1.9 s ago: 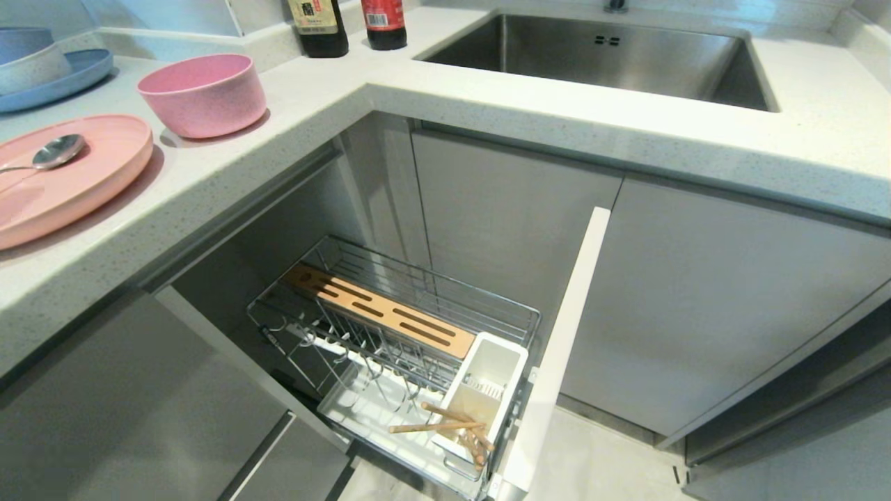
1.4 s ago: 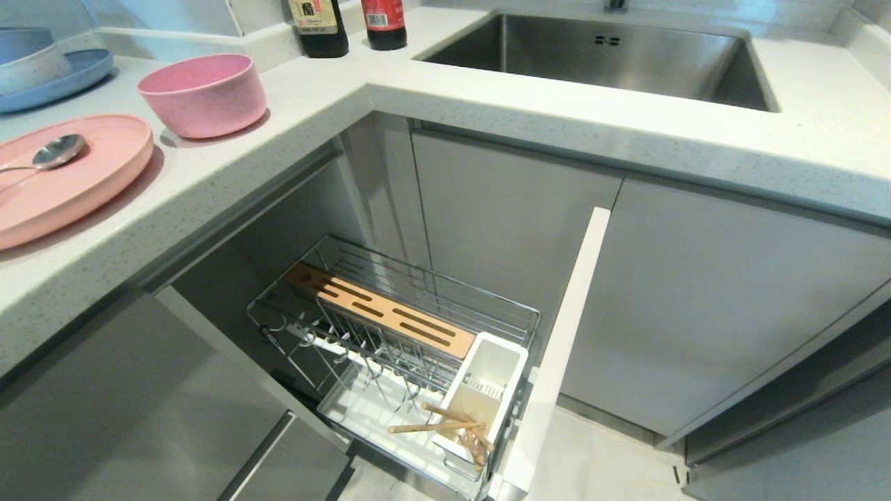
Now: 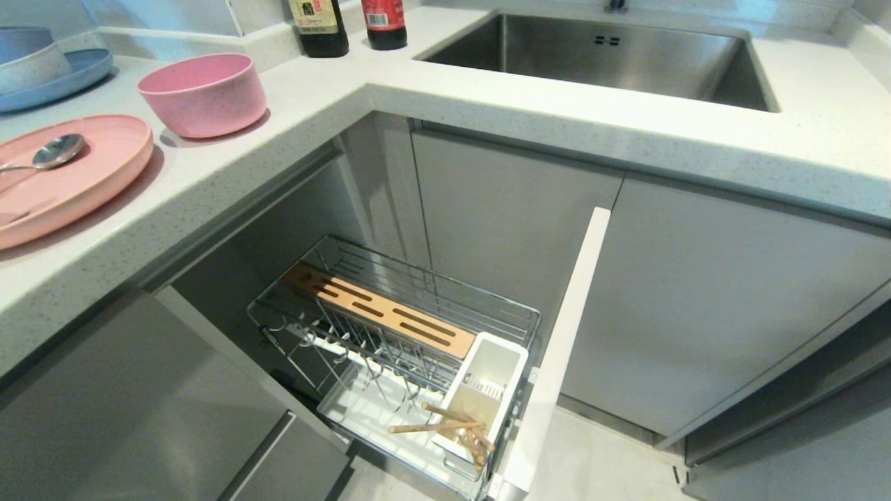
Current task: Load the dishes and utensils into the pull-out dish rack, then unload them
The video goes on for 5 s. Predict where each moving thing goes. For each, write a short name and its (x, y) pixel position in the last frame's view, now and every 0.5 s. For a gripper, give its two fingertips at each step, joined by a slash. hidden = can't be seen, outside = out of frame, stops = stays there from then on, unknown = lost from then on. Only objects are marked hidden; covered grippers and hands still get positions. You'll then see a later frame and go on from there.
metal spoon: (47, 154) (43, 155) (39, 157) (38, 159) (38, 159) (38, 159) (38, 159) (39, 159) (32, 122) (28, 56) (91, 121)
robot's left gripper: outside outside/(0, 178) outside outside/(14, 203) outside/(21, 206) outside/(23, 205) outside outside outside outside (49, 154)/(49, 151)

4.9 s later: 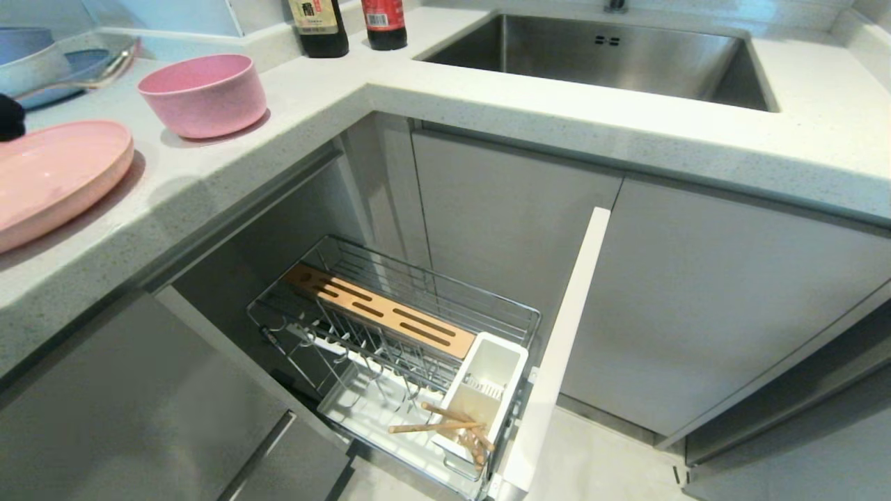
metal spoon: (70, 84) (151, 225) (239, 351) (345, 347) (398, 347) (419, 363) (440, 380) (451, 388) hidden hidden hidden
robot's left gripper: (21, 121)/(21, 118) (150, 256)/(150, 254) (274, 374)/(275, 374) (370, 353)/(372, 353) (414, 362)/(416, 362) (432, 386)/(434, 387) (443, 403)/(445, 404) (460, 407)/(461, 408) (470, 406)/(471, 407) stops

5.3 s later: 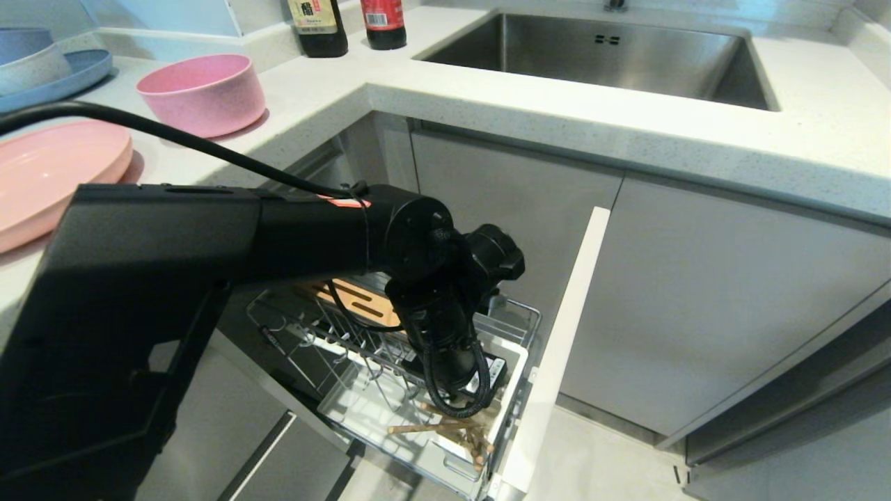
robot's left gripper: (464, 404)/(476, 410) (446, 389)/(494, 413) (438, 348)/(480, 361) (441, 253)/(443, 253) (280, 47)/(282, 45) outside outside outside (184, 34)/(250, 33) (187, 57)/(273, 71) (198, 76)/(287, 91)

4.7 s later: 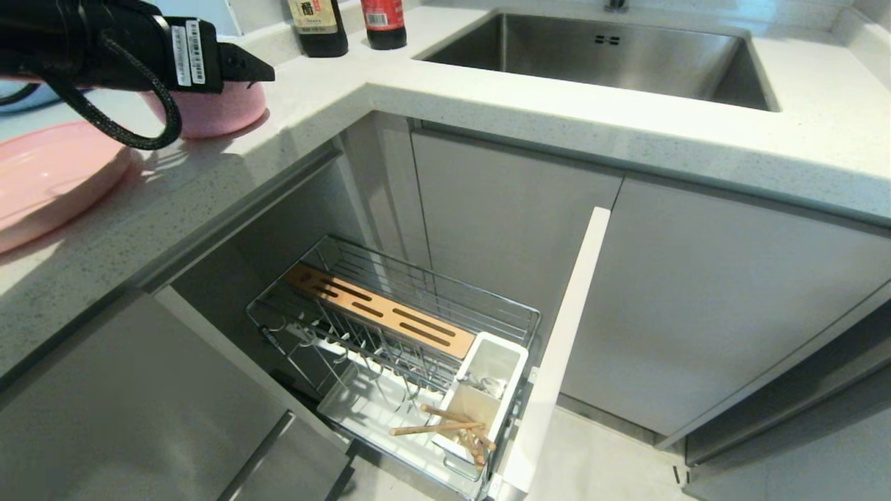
pink bowl: (203, 96) (203, 96) (196, 92) (187, 90) (174, 92) (161, 94) (158, 103) (182, 61) (296, 170) (337, 285) (376, 309)
robot's left gripper: (194, 68)/(282, 82) (201, 87)/(289, 102) (201, 97)/(290, 111) (201, 110)/(289, 123) (206, 112)/(285, 123) (240, 111)/(243, 112) (232, 103)/(236, 103) outside (361, 102)/(365, 99) (398, 256)/(402, 255) (428, 262)/(432, 260)

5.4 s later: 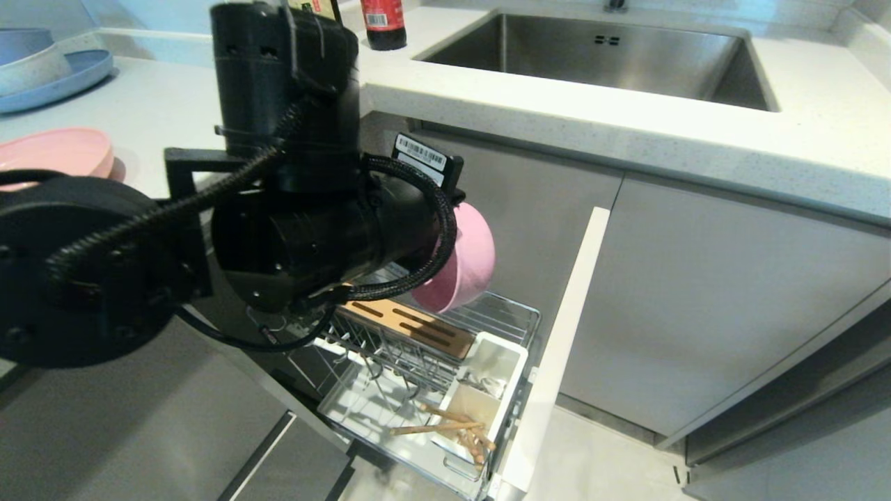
pink bowl: (445, 257) (445, 252) (448, 264) (448, 272) (448, 277) (450, 278) (452, 276) (453, 278) (454, 281) (457, 299) (457, 299)
robot's left gripper: (465, 204)/(467, 201) (455, 210)/(456, 207) (454, 225)/(455, 223) (456, 236)/(457, 234) (458, 243)/(458, 241) (460, 247)/(460, 244) (462, 240)/(463, 238) (462, 248)/(462, 246) (462, 257)/(463, 254) (464, 269)/(464, 266) (461, 282)/(465, 260)

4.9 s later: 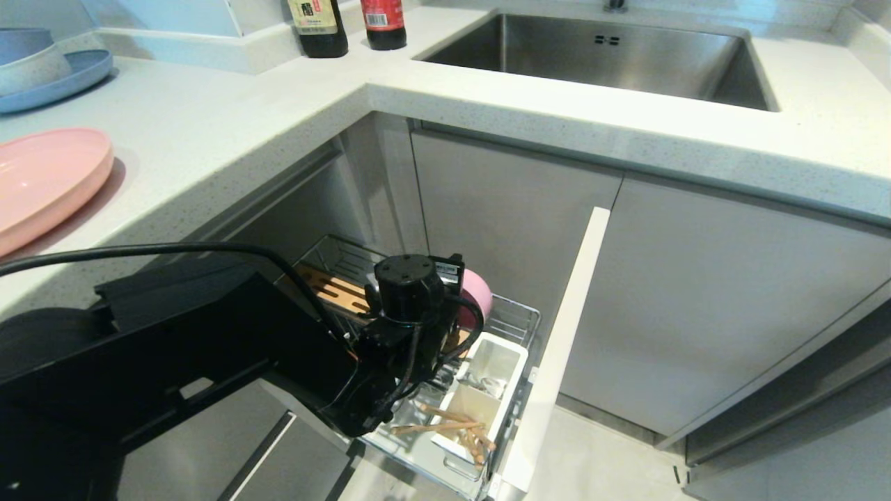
robot's left gripper: (462, 277)/(465, 260) (454, 295)/(465, 252) (432, 299)/(449, 249) (418, 247)/(419, 246) (341, 119)/(343, 118) outside outside outside outside/(80, 117) (1, 177)/(135, 140) (26, 182)/(155, 146)

